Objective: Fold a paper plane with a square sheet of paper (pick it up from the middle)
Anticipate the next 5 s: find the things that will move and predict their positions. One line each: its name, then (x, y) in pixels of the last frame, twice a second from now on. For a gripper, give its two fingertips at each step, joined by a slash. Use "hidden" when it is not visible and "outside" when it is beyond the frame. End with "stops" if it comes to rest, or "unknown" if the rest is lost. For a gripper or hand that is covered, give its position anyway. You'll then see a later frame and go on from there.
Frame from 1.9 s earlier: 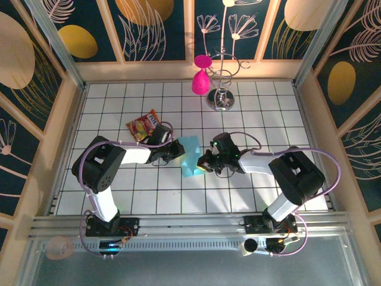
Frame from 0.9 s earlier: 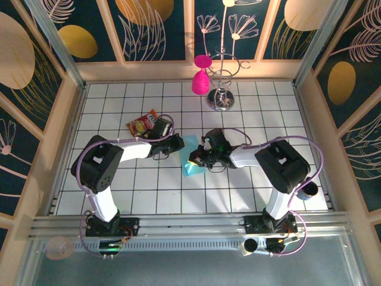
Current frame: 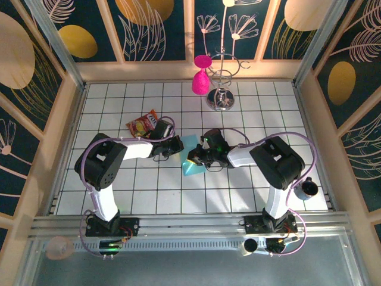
robot's left gripper: (181, 148)/(182, 147) (181, 148)/(182, 147) (181, 148)/(182, 147) (181, 148)/(182, 147) (181, 148)/(181, 147) (181, 148)/(182, 147) (177, 142)/(179, 141) (169, 140)/(172, 138) (175, 147)/(176, 146) (182, 155)/(182, 155) (182, 157)/(182, 157)

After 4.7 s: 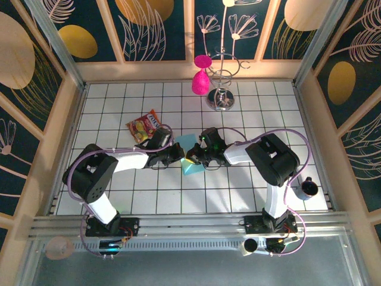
robot's left gripper: (183, 155)/(183, 155) (181, 157)/(181, 157) (181, 154)/(181, 154) (182, 153)/(182, 153) (182, 152)/(182, 152) (188, 154)/(188, 154) (190, 160)/(190, 159) (187, 161)/(188, 160) stops
robot's right gripper: (186, 158)/(186, 158) (186, 158)/(186, 158) (189, 152)/(189, 152) stops

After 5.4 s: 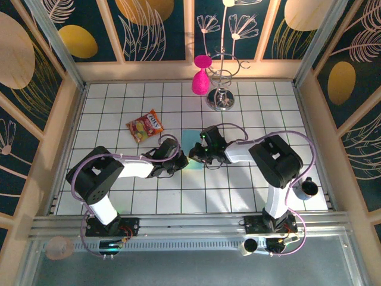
robot's left gripper: (186, 162)/(186, 162) (186, 162)/(186, 162) (186, 162)/(186, 162) (186, 163)/(186, 163) (179, 170)/(179, 170) (186, 161)/(186, 161) (184, 164)/(184, 164) (184, 165)/(184, 165) (184, 165)/(184, 165) (186, 150)/(189, 149) (182, 152)/(186, 151)
robot's right gripper: (189, 156)/(189, 156) (204, 147)/(204, 147) (192, 151)/(192, 151) (193, 154)/(193, 154) (193, 154)/(193, 154) (193, 153)/(193, 153) (189, 153)/(189, 153) (187, 156)/(187, 156) (205, 142)/(205, 142) (203, 144)/(207, 148) (196, 148)/(200, 152)

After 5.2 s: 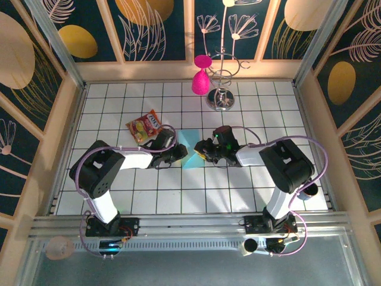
light blue folded paper: (190, 148) (190, 148) (190, 149) (189, 147) (189, 136) (189, 129) (189, 131) (190, 133) (192, 137) (193, 139) (191, 142)
robot's left gripper: (181, 154)/(185, 152) (181, 154)/(185, 152) (181, 153)/(185, 152) (178, 150)/(184, 146) (175, 145)/(181, 139) (183, 140)/(185, 135) (182, 142)/(186, 137) (186, 145)/(188, 139) (186, 142)/(187, 139) (186, 145)/(188, 143) (186, 149)/(189, 146)
robot's right gripper: (194, 149)/(198, 153) (193, 150)/(196, 154) (189, 151)/(190, 152) (189, 152)/(189, 152) (191, 132)/(191, 132) (190, 132)/(190, 132) (193, 130)/(193, 130) (192, 131)/(192, 131) (193, 134)/(193, 134) (193, 137)/(193, 137) (192, 139)/(192, 139)

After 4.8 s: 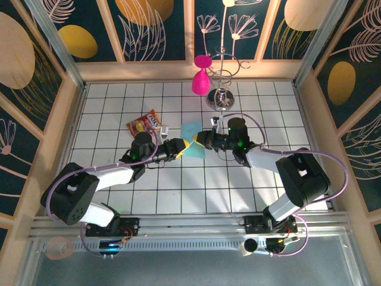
light blue folded paper: (192, 139) (187, 148) (188, 150) (190, 151) (190, 152) stops
robot's left gripper: (186, 147)/(189, 144) (182, 160)/(185, 156) (182, 162)/(185, 158) (183, 162)/(184, 160) (183, 163)/(184, 162) stops
robot's right gripper: (193, 138)/(193, 138) (189, 147)/(189, 147) (188, 150)/(188, 150) (188, 150)/(188, 150) (189, 153)/(191, 155) (201, 147)/(206, 151) (202, 147)/(207, 150) (192, 153)/(196, 156) (188, 155)/(192, 157) (190, 159)/(194, 162) (192, 152)/(196, 154)

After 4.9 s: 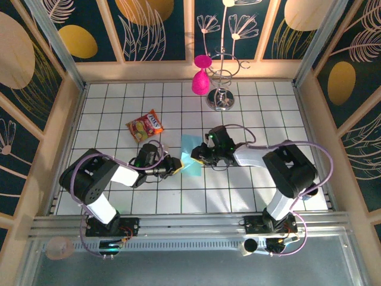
light blue folded paper: (191, 155) (176, 134) (158, 113) (167, 132) (170, 137) (173, 141) (173, 142) (180, 146) (185, 147) stops
robot's left gripper: (182, 166)/(183, 165) (178, 152)/(179, 151) (155, 126)/(157, 126) (172, 149)/(176, 150) (173, 146)/(185, 146) (150, 153)/(162, 149) (149, 152)/(161, 147) (159, 149)/(168, 146) (184, 141)/(189, 140) (190, 144)/(194, 142) (190, 144)/(193, 143)
robot's right gripper: (191, 156)/(195, 159) (200, 140)/(204, 142) (216, 133)/(219, 135) (230, 137)/(233, 140) (215, 139)/(219, 142) (175, 143)/(177, 144) (174, 151)/(176, 152) (192, 155)/(194, 155) (195, 152)/(196, 152) (196, 156)/(196, 157) (198, 161)/(198, 162)

